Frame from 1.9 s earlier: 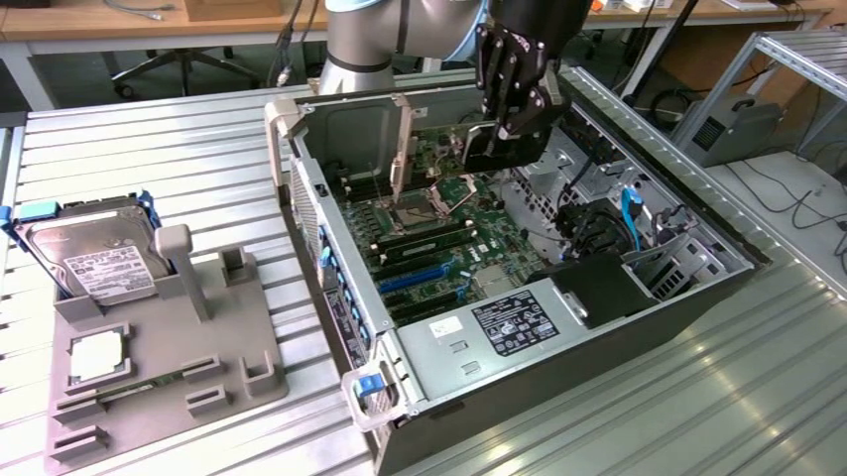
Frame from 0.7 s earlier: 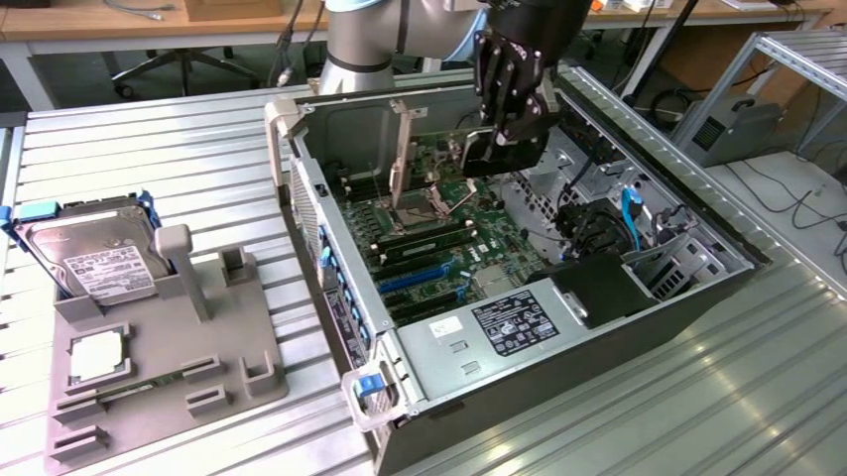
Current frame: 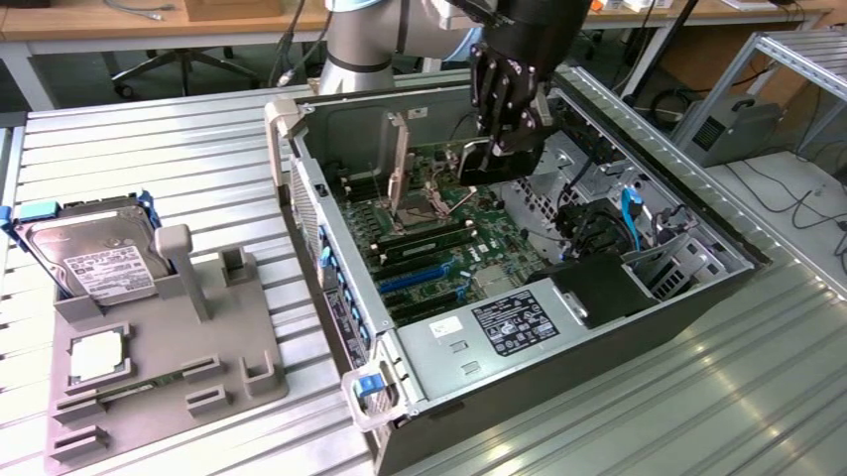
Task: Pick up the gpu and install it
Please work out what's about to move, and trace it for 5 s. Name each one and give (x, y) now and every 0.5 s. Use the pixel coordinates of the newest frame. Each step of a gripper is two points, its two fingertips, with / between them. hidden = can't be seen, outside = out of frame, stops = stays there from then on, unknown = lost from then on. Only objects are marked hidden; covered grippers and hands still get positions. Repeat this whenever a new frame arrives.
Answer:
graphics card with metal bracket: (471, 164) (469, 169) (466, 176) (462, 186) (455, 205) (451, 218) (450, 219) (450, 220) stops
gripper: (484, 153)/(491, 164) (482, 159)/(488, 170) (479, 165)/(486, 176) (474, 175)/(481, 187) (465, 203)/(470, 214) (463, 207)/(468, 218) (462, 208)/(468, 219) stops

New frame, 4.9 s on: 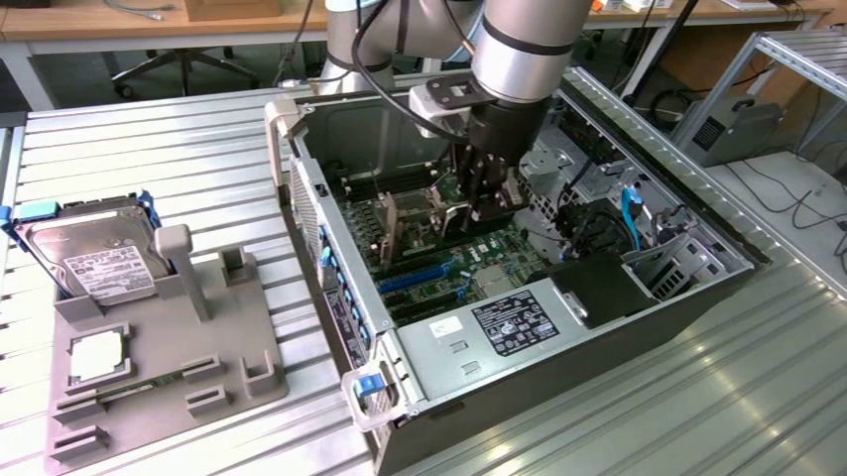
graphics card with metal bracket: (453, 226) (453, 228) (451, 229) (447, 231) (444, 233) (442, 237) (440, 239) stops
gripper: (464, 213)/(471, 224) (464, 215)/(471, 226) (461, 217)/(468, 228) (458, 218)/(465, 230) (455, 222)/(461, 234) (452, 226)/(458, 237) (452, 226)/(458, 238) stops

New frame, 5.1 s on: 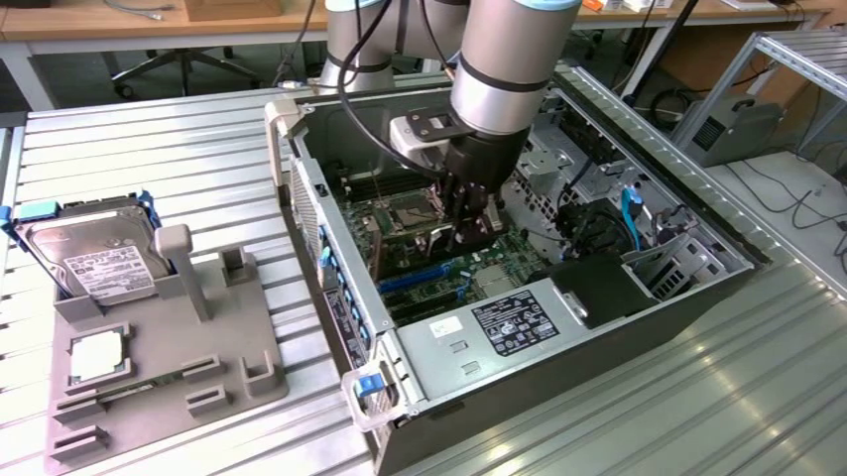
graphics card with metal bracket: (438, 245) (436, 246) (435, 248) (433, 249) (431, 251) (429, 252) stops
gripper: (450, 233)/(456, 244) (448, 235)/(454, 246) (444, 236)/(450, 248) (441, 237)/(447, 248) (442, 238)/(448, 250) (442, 239)/(448, 251) (441, 239)/(447, 251) (439, 240)/(445, 252) stops

